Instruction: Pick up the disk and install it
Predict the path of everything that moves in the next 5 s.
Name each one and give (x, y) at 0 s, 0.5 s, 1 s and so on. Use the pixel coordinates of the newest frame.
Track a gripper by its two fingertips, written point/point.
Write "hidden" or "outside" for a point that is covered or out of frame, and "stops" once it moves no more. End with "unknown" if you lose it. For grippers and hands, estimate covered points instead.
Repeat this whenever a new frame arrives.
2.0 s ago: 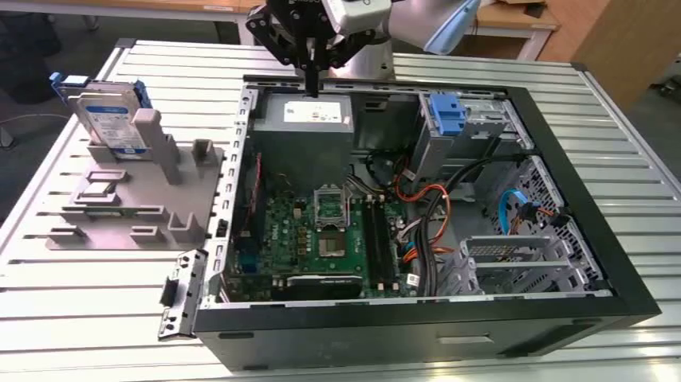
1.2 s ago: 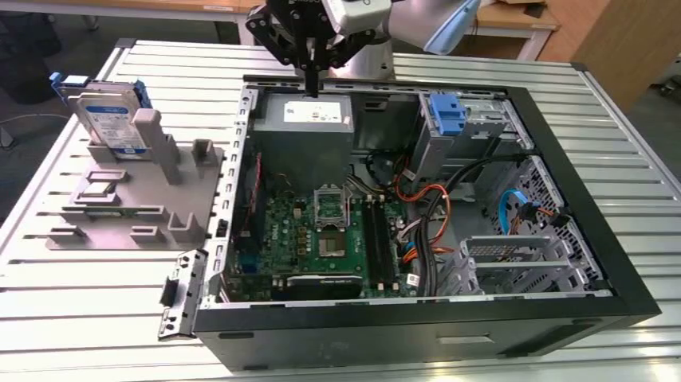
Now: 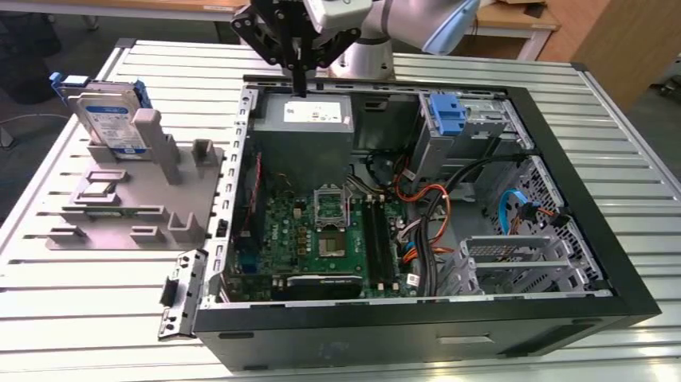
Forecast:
black robot gripper: (297, 95)/(303, 95) (291, 95)/(298, 95) (287, 95)/(294, 95) (286, 95)/(293, 95) (286, 95)/(292, 95) (284, 95)/(291, 95) (280, 95)/(287, 95) (277, 95)/(285, 95) (276, 95)/(283, 95) (275, 95)/(282, 95) (265, 96)/(273, 96)

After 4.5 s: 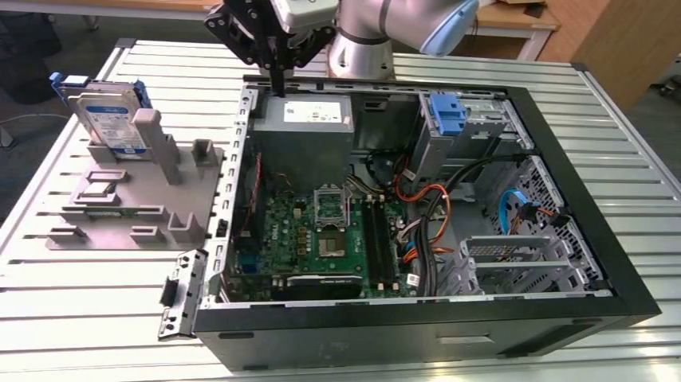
black robot gripper: (275, 95)/(282, 95) (265, 96)/(273, 96) (256, 97)/(263, 97) (246, 97)/(253, 97) (243, 97)/(251, 97) (240, 97)/(248, 97) stops

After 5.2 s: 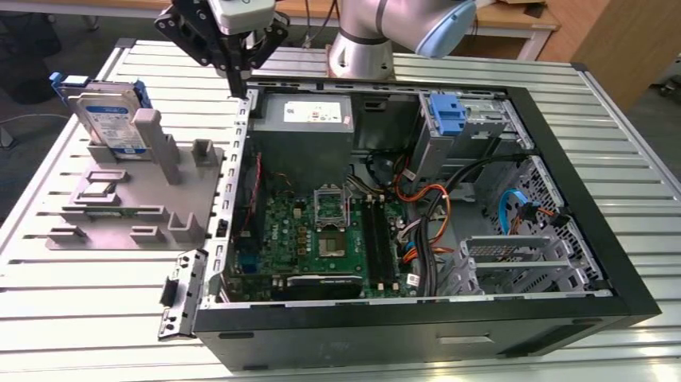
black robot gripper: (235, 97)/(243, 97) (230, 97)/(237, 97) (224, 97)/(231, 97) (217, 98)/(224, 98) (211, 98)/(219, 98) (205, 98)/(213, 98) stops

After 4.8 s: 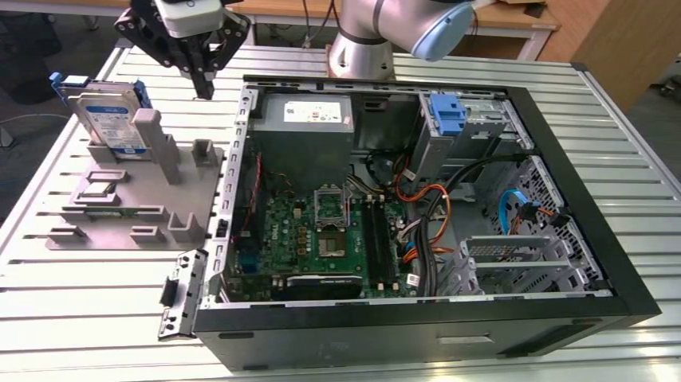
black robot gripper: (201, 98)/(209, 98) (200, 98)/(209, 98) (200, 98)/(208, 98) (199, 98)/(207, 98) (198, 98)/(206, 98) (198, 98)/(205, 98) (197, 98)/(205, 98) (192, 98)/(201, 98) (187, 98)/(195, 98) (181, 98)/(189, 98) (176, 98)/(183, 98)

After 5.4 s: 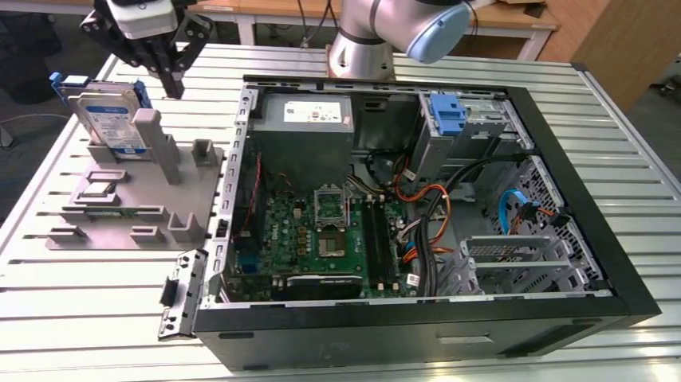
black robot gripper: (171, 98)/(179, 98) (166, 98)/(173, 98) (164, 98)/(171, 98) (164, 98)/(171, 98) (157, 98)/(164, 98) (150, 99)/(157, 99) (143, 100)/(150, 100) (141, 103)/(148, 103) (137, 105)/(145, 105) (132, 104)/(139, 104) (122, 102)/(130, 102)

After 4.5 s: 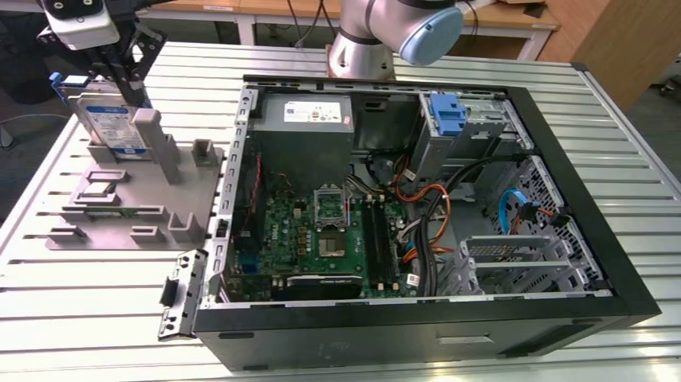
black robot gripper: (132, 104)/(139, 104) (122, 102)/(130, 102) (113, 100)/(120, 101) (105, 98)/(113, 99) (106, 94)/(114, 95) (103, 91)/(110, 92) (98, 88)/(106, 89) (96, 86)/(104, 87) (94, 84)/(101, 85) stops

